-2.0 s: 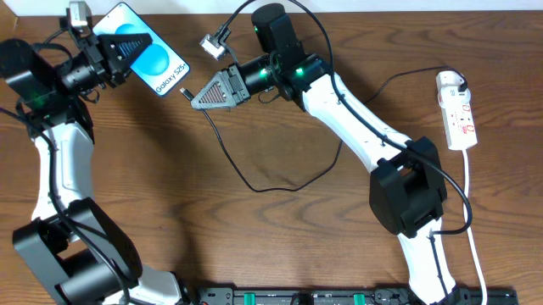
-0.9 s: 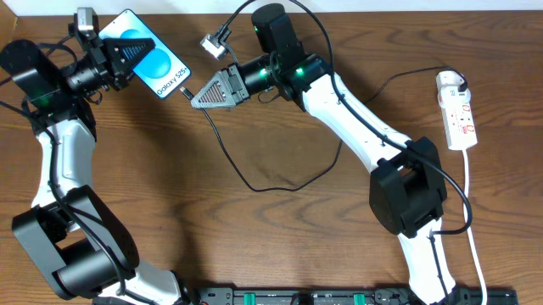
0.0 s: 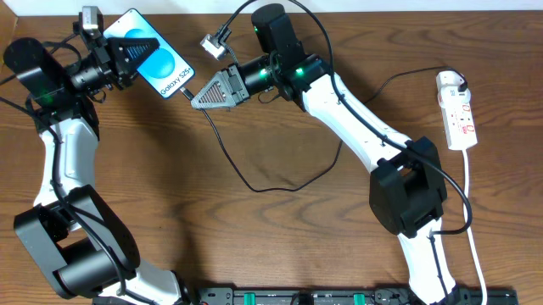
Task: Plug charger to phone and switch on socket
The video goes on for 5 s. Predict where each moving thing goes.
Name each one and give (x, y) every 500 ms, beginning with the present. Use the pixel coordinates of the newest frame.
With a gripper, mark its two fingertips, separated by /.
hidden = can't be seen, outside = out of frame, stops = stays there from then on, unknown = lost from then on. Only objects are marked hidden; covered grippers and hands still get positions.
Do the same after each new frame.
Galaxy phone with blue screen: (148, 53) (148, 53) (148, 53) (150, 53) (153, 51) (155, 50) (160, 49) (171, 53) (171, 54) (192, 60) (241, 94)
black charging cable: (323, 173) (323, 173) (323, 173) (323, 173) (324, 173) (325, 172) (325, 172) (326, 173) (326, 173) (329, 175) (344, 189)
robot's left gripper: (158, 44)/(157, 43) (158, 44)/(157, 43) (158, 44)/(157, 43) (159, 44)/(158, 43) (162, 41)/(162, 41) (164, 41)/(164, 41) (170, 39)/(170, 38) (183, 44)/(183, 44) (174, 45)/(174, 44) (207, 52)/(207, 51) (263, 102)/(263, 102)
robot's right gripper: (194, 105)/(194, 105) (194, 105)/(194, 105) (194, 105)/(194, 105) (194, 105)/(194, 105) (198, 102)/(198, 102) (201, 98)/(201, 98) (202, 96)/(202, 96) (198, 88)/(209, 88) (251, 53)/(268, 65) (297, 64)/(329, 79) (335, 38)/(370, 56)

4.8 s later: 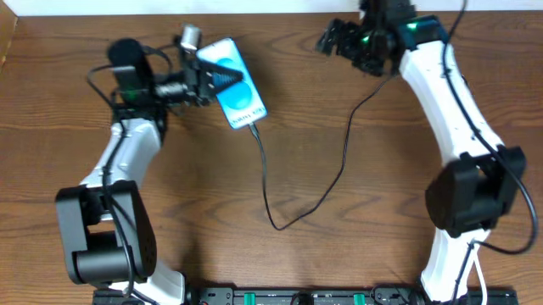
Galaxy phone with blue screen: (232, 83) (251, 108) (266, 125) (262, 116) (260, 116) (258, 118) (260, 132) (268, 143) (278, 147) (286, 152) (288, 160)
black charging cable: (334, 181) (355, 198) (372, 211) (375, 205) (375, 203) (375, 205) (376, 209) (381, 211) (387, 211) (392, 210) (394, 212)
robot's left gripper: (245, 79)/(245, 79) (275, 120)/(275, 120) (274, 118)/(275, 118) (266, 109)/(266, 108) (257, 108)/(257, 107) (258, 103)/(259, 102) (260, 129)/(261, 128) (280, 142)/(281, 142) (292, 146)/(293, 146) (293, 147)/(294, 147) (294, 159)/(295, 158)
robot's right gripper: (321, 43)/(355, 59) (339, 41)/(374, 59) (339, 40)/(374, 58) (339, 40)/(374, 58) (339, 38)/(374, 55) (339, 37)/(375, 53) (339, 36)/(374, 53) (339, 39)/(375, 55) stops

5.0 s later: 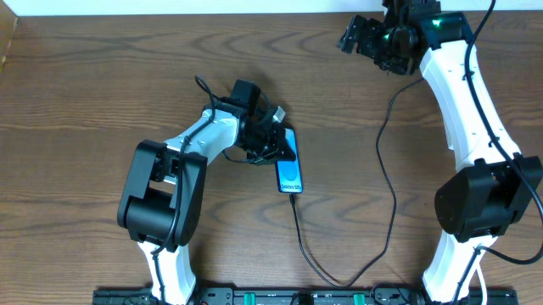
robot's left gripper: (293, 159)/(295, 159) (292, 163)/(293, 162) (296, 167)/(297, 166) (294, 166)/(295, 166) (293, 166)/(294, 165) (289, 167)/(295, 165) (287, 168)/(297, 165) (284, 170)/(304, 163) (282, 170)/(306, 162) (273, 167)/(301, 159) (251, 161)/(280, 152)

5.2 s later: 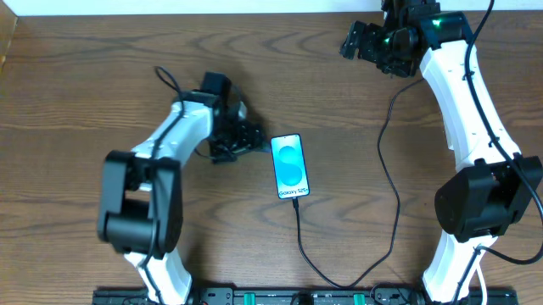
robot's left gripper: (237, 158)/(267, 149) (178, 135)/(215, 126) (159, 130)/(201, 122) stops
robot's right gripper: (342, 49)/(379, 63) (342, 50)/(380, 63) (342, 50)/(380, 63) (356, 45)/(391, 53) (445, 52)/(473, 68) (477, 66)/(512, 80) (464, 83)/(498, 95) (454, 87)/(486, 98) (442, 96)/(472, 107) (447, 87)/(478, 98) (435, 91)/(465, 101)

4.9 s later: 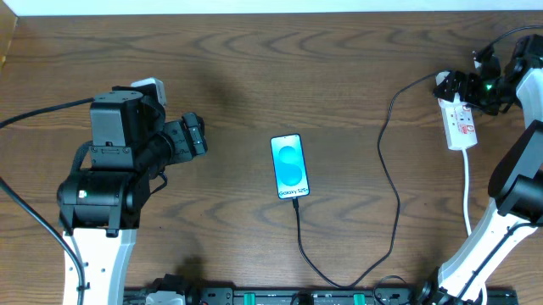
robot's right gripper: (435, 91)/(465, 101) (434, 92)/(464, 102) (436, 91)/(466, 103) (440, 87)/(471, 99) (437, 92)/(468, 104) (436, 97)/(467, 108) (435, 96)/(466, 107) (433, 95)/(463, 107) (443, 95)/(476, 111) (470, 72)/(509, 89) (478, 46)/(519, 61)

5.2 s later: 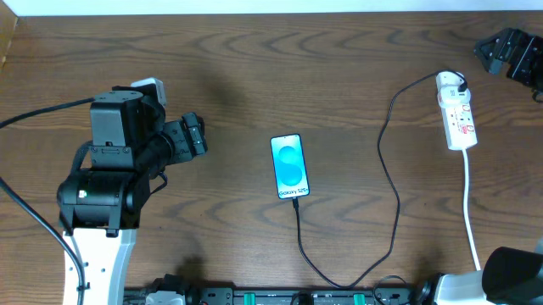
robot's left gripper: (160, 131)/(202, 122) (160, 131)/(202, 122) (151, 152)/(194, 144) (151, 152)/(194, 151) (157, 164)/(198, 167) (148, 174)/(189, 171) stops
robot's right gripper: (478, 46)/(519, 61) (478, 46)/(518, 61) (478, 46)/(518, 62) (478, 46)/(518, 62) (477, 46)/(517, 62) (477, 46)/(517, 62) (477, 46)/(517, 62) (477, 46)/(517, 62) (477, 46)/(517, 62) (483, 42)/(531, 56) (424, 47)/(478, 46)

